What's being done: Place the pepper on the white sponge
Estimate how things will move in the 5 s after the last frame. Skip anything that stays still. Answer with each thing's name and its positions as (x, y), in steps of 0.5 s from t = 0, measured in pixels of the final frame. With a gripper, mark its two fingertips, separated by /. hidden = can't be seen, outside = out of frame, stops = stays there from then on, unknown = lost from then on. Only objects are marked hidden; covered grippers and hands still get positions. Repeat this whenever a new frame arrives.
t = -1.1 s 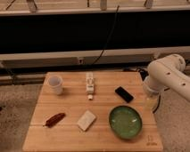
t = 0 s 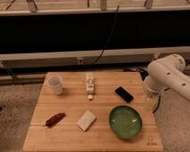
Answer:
robot's right gripper: (147, 109)/(141, 88) (147, 109)/(141, 88) (136, 109)/(129, 88) (127, 110)/(119, 90) (123, 111)/(113, 91) (116, 111)/(104, 92) (110, 108)/(97, 91) (105, 108)/(90, 92) (101, 108)/(85, 93) (98, 108)/(81, 94) (94, 109)/(76, 96)

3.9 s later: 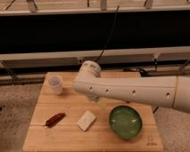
robot's right gripper: (103, 108)/(87, 92) (99, 108)/(82, 94) (95, 109)/(77, 95) (90, 110)/(72, 97) (85, 111)/(67, 99) (79, 112)/(60, 101) (74, 115)/(55, 105) (69, 117)/(49, 109) (66, 119)/(46, 113) (65, 121)/(45, 116) (64, 122)/(44, 118)

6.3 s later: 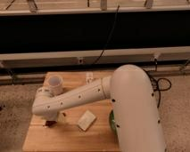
dark red pepper: (55, 120) (56, 120) (56, 120) (57, 120) (58, 121) (58, 121) (58, 121) (58, 121) (58, 121) (58, 119) (59, 117)
robot's right gripper: (63, 124)/(42, 121) (60, 123)/(49, 121) (59, 122)/(53, 121) (59, 121)/(57, 121) (64, 120)/(63, 120) (67, 121)/(54, 119) (68, 119)/(46, 120) (66, 120)/(43, 123) (66, 122)/(46, 125) (61, 123)/(53, 124) (59, 121)/(57, 121)

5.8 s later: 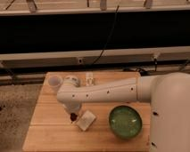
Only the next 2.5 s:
dark red pepper: (74, 114) (80, 116) (82, 119) (83, 120) (83, 120) (82, 121)
robot's right gripper: (74, 116)/(73, 115) (80, 119)/(78, 118) (82, 122)/(80, 121) (84, 123)/(81, 122) (90, 125)/(75, 120) (92, 126)/(72, 119)

